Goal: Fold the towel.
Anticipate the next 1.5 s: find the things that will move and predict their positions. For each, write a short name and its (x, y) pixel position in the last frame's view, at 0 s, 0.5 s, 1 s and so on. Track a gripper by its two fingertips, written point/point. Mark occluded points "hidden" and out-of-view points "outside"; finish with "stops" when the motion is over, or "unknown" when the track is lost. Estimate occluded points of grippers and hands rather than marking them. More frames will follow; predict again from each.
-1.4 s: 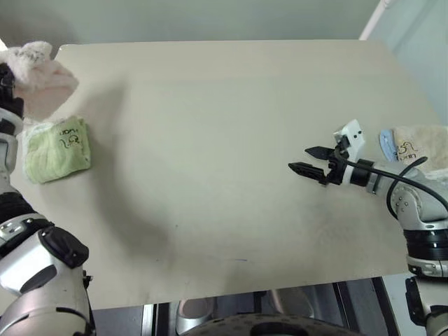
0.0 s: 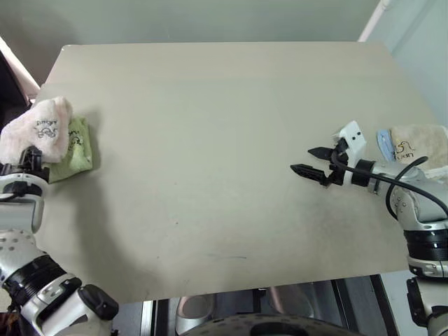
left gripper: (33, 146)/(37, 148) (90, 142)/(98, 147) (153, 141)/(169, 145) (195, 139)/(214, 149)
right gripper: (290, 166)/(307, 150) (292, 167)/(310, 151) (294, 169)/(312, 151) (297, 167)/(316, 149)

